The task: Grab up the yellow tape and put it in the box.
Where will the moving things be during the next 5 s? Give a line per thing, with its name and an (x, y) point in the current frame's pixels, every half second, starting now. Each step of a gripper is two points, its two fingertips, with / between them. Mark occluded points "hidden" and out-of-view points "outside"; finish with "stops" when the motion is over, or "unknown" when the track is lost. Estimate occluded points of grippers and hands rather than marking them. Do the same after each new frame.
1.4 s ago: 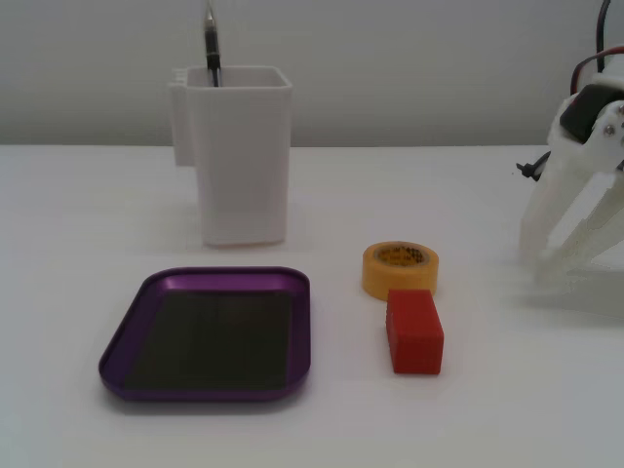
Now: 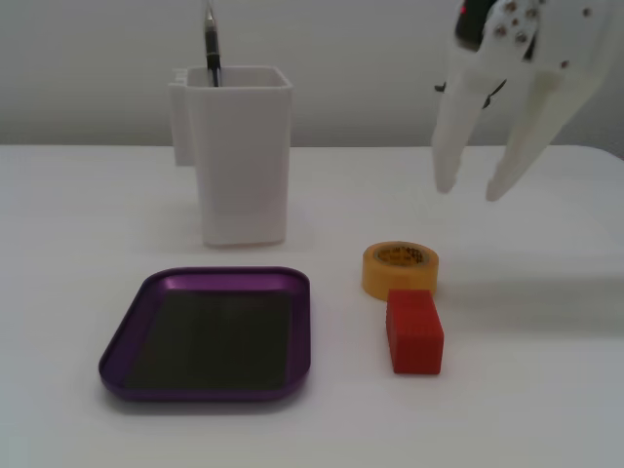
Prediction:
yellow tape roll: (400, 271) (400, 271) (412, 277) (421, 269) (369, 244) (286, 233) (250, 255) (227, 285) (225, 310) stops
white robot gripper: (444, 191)/(490, 200) (406, 254)/(477, 254) (419, 288)/(490, 293) (439, 279)/(467, 282) (391, 251)/(418, 260) (310, 236)/(335, 249) (273, 257)/(298, 268) (241, 262)/(275, 272) (227, 250)/(273, 260) outside outside

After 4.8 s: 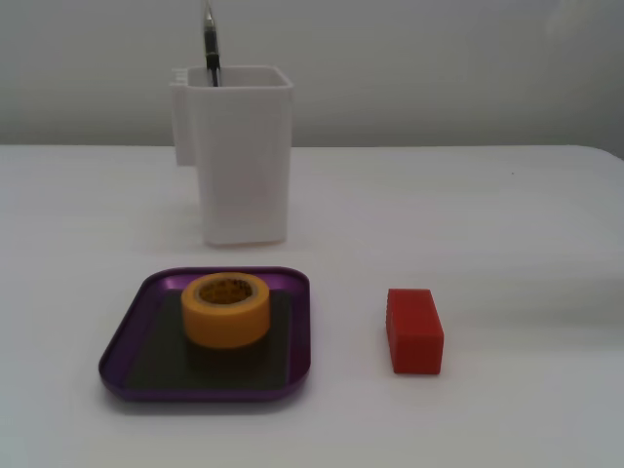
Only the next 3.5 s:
white robot gripper: outside (485, 158)/(517, 196) (527, 266)/(541, 284) (537, 272)/(547, 286) stops

